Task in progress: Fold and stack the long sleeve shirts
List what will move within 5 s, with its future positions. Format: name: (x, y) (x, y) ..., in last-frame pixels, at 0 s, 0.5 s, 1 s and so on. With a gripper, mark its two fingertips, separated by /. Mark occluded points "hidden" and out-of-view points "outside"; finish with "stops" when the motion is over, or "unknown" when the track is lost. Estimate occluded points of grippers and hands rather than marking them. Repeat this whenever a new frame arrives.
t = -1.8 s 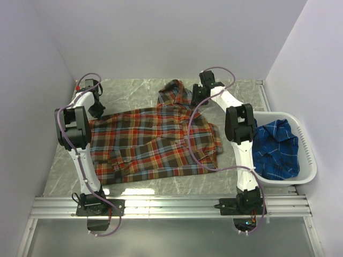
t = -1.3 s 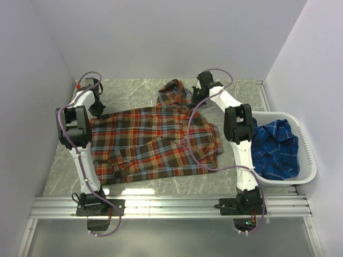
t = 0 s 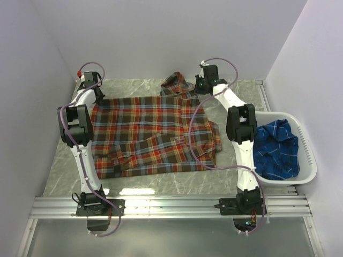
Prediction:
red and brown plaid shirt: (154, 132) (153, 131) (153, 134) (154, 137) (154, 140) (154, 140) (154, 140) (154, 140) (154, 140) (153, 142) (152, 144)
robot's left gripper: (98, 100)/(98, 100) (95, 96)/(95, 96) (94, 103)/(94, 103) (93, 109)/(93, 109) (93, 121)/(96, 119) (85, 123)/(96, 108) (89, 132)/(103, 119) (91, 133)/(105, 121) (91, 132)/(105, 120) (91, 131)/(104, 120) (88, 128)/(101, 115)
robot's right gripper: (194, 92)/(194, 92) (197, 87)/(197, 87) (198, 99)/(198, 99) (199, 103)/(199, 103) (199, 118)/(199, 118) (192, 107)/(200, 107) (179, 109)/(186, 104) (187, 109)/(192, 104) (189, 108)/(189, 108) (179, 108)/(179, 108) (182, 138)/(182, 138)

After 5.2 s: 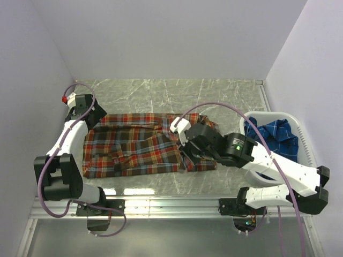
robot's left gripper: (87, 127)/(101, 115) (90, 127)/(103, 115) (107, 119)/(117, 110) (109, 137)/(118, 127) (99, 126)/(111, 114) (91, 129)/(105, 117) (114, 132)/(130, 126) (139, 157)/(154, 158) (144, 166)/(157, 170) (144, 165)/(157, 169) (148, 166)/(158, 169)
robot's right gripper: (183, 154)/(183, 154) (185, 170)/(185, 170) (184, 171)/(184, 171) (183, 170)/(183, 170) (172, 159)/(172, 159) (145, 149)/(149, 141) (167, 125)/(179, 118) (184, 133)/(200, 128) (183, 133)/(199, 128) stops

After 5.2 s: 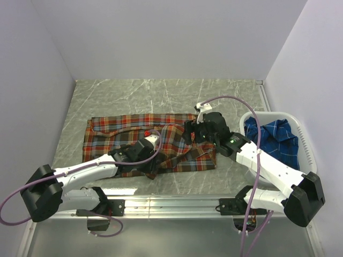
robot's left gripper: (150, 167)/(155, 169) (153, 156)/(153, 156) (135, 142)/(135, 142) (130, 126)/(130, 126) (127, 123)/(127, 123) (122, 124)/(133, 123) (112, 124)/(125, 119) (108, 128)/(121, 123) (100, 131)/(116, 124) (102, 132)/(117, 125) (114, 128)/(128, 124)
robot's right gripper: (183, 135)/(197, 130) (183, 135)/(197, 130) (184, 136)/(198, 131) (183, 136)/(197, 132) (184, 127)/(198, 126) (181, 129)/(194, 127) (181, 133)/(193, 130) (158, 132)/(166, 125) (137, 133)/(143, 123) (140, 130)/(140, 129) (152, 128)/(152, 128)

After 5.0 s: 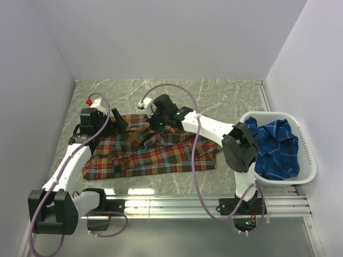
robot's left gripper: (113, 128)/(127, 124) (131, 132)/(144, 132) (136, 134)/(147, 138) (142, 143)/(145, 144) (142, 132)/(142, 132) (122, 131)/(122, 131) (120, 128)/(120, 128) (121, 128)/(121, 128) (121, 128)/(121, 128) (118, 131)/(118, 131) (118, 136)/(118, 136)
robot's right gripper: (151, 129)/(151, 129) (161, 133)/(161, 133) (160, 132)/(160, 132) (160, 132)/(160, 132) (158, 128)/(164, 124) (170, 121)/(177, 118) (178, 130)/(185, 127) (183, 127)/(190, 123) (181, 129)/(182, 128) (188, 130)/(188, 130) (189, 125)/(189, 125)

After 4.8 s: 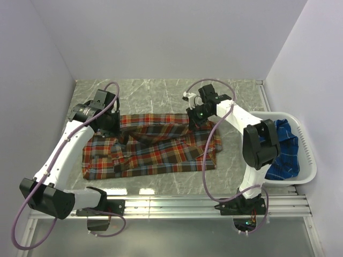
robot's left gripper: (119, 136)/(119, 136) (116, 139)/(116, 139) (117, 133)/(120, 132) (104, 121)/(115, 116) (107, 137)/(115, 130) (111, 134)/(116, 128) (110, 138)/(115, 130) (111, 135)/(114, 132) (114, 135)/(117, 132) (115, 132)/(115, 132) (109, 121)/(109, 121)
robot's right gripper: (190, 129)/(190, 129) (187, 123)/(187, 123) (184, 120)/(189, 117) (188, 113)/(197, 111) (186, 123)/(196, 123) (185, 126)/(195, 126) (185, 126)/(194, 126) (185, 126)/(194, 126) (185, 126)/(194, 126) (185, 126)/(194, 127) (187, 124)/(196, 124)

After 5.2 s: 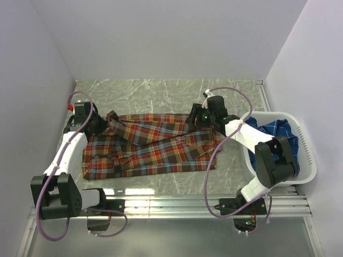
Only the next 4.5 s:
robot's left gripper: (109, 125)/(109, 125) (106, 131)/(106, 131) (104, 138)/(104, 138) (97, 143)/(103, 134) (100, 128)/(109, 117) (110, 140)/(115, 129) (105, 135)/(111, 123) (109, 122)/(115, 113) (105, 121)/(109, 111) (95, 120)/(103, 108)
robot's right gripper: (186, 122)/(195, 123) (190, 125)/(200, 127) (194, 121)/(203, 124) (196, 117)/(205, 120) (177, 112)/(185, 115) (180, 123)/(187, 127) (188, 112)/(196, 117) (164, 113)/(171, 117) (180, 109)/(186, 115) (190, 103)/(199, 108)

